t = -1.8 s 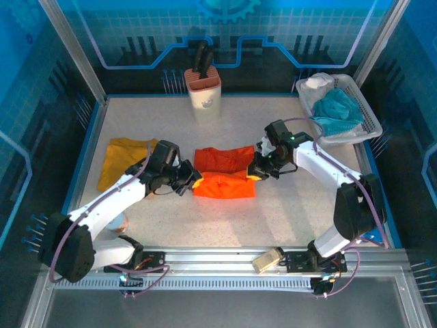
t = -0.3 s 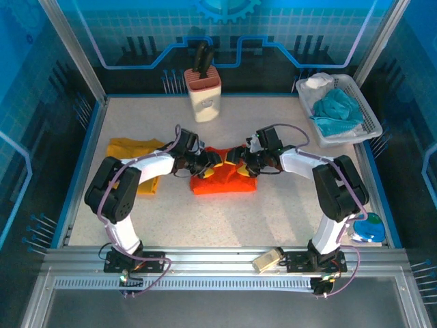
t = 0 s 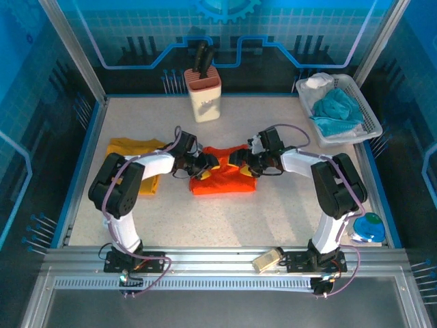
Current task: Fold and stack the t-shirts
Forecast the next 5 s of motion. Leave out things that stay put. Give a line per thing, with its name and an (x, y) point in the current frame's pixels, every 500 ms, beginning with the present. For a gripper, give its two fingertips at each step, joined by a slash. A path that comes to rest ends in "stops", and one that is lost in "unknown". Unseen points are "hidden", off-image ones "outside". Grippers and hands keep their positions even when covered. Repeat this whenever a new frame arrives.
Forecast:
orange t-shirt: (223, 171) (223, 171) (223, 171) (223, 171) (223, 170) (223, 170) (224, 164) (223, 158) (219, 155) stops
robot's left gripper: (211, 174)/(218, 167) (198, 153)/(208, 150) (197, 156)/(206, 155) (197, 158)/(207, 158) (194, 157)/(205, 157) (199, 158)/(203, 158) (202, 149)/(202, 149) (200, 140)/(201, 140) (188, 139)/(195, 135) (205, 149)/(212, 145) (209, 165)/(216, 161)
robot's right gripper: (229, 164)/(240, 171) (238, 146)/(250, 147) (240, 158)/(250, 157) (243, 156)/(247, 156) (245, 156)/(245, 156) (245, 155)/(245, 155) (246, 149)/(246, 149) (244, 134)/(244, 135) (238, 132)/(251, 136) (230, 137)/(241, 145) (227, 149)/(235, 159)

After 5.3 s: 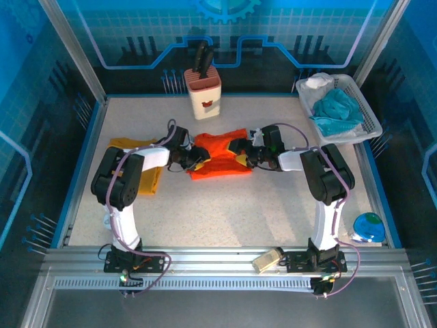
orange t-shirt: (220, 154) (222, 154) (222, 154) (223, 154) (228, 158) (188, 161) (161, 164) (150, 157) (145, 161) (140, 165) (135, 166)
robot's left gripper: (203, 164)/(209, 159) (184, 152)/(196, 147) (188, 161)/(202, 157) (196, 159)/(204, 157) (202, 161)/(202, 161) (171, 151)/(171, 151) (149, 151)/(149, 151) (140, 141)/(140, 141) (133, 142)/(133, 143) (125, 149)/(125, 150) (97, 154)/(113, 156)
robot's right gripper: (227, 149)/(236, 159) (229, 144)/(238, 153) (229, 143)/(238, 151) (233, 143)/(241, 152) (240, 139)/(247, 148) (243, 143)/(251, 152) (239, 147)/(248, 157) (235, 149)/(244, 158) (233, 153)/(243, 162) (227, 157)/(237, 166) (226, 158)/(236, 166)

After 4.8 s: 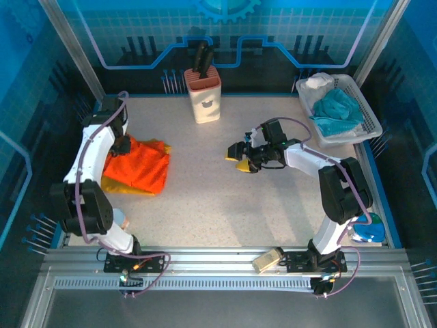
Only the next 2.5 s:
robot's left gripper: (112, 151)/(119, 152) (94, 150)/(113, 151) (123, 154)/(149, 153) (138, 159)/(161, 158) (141, 155)/(164, 154) (139, 153)/(161, 151)
robot's right gripper: (226, 158)/(236, 167) (229, 158)/(240, 165) (253, 150)/(276, 150) (275, 159)/(299, 155) (279, 158)/(302, 153) (287, 153)/(311, 152)

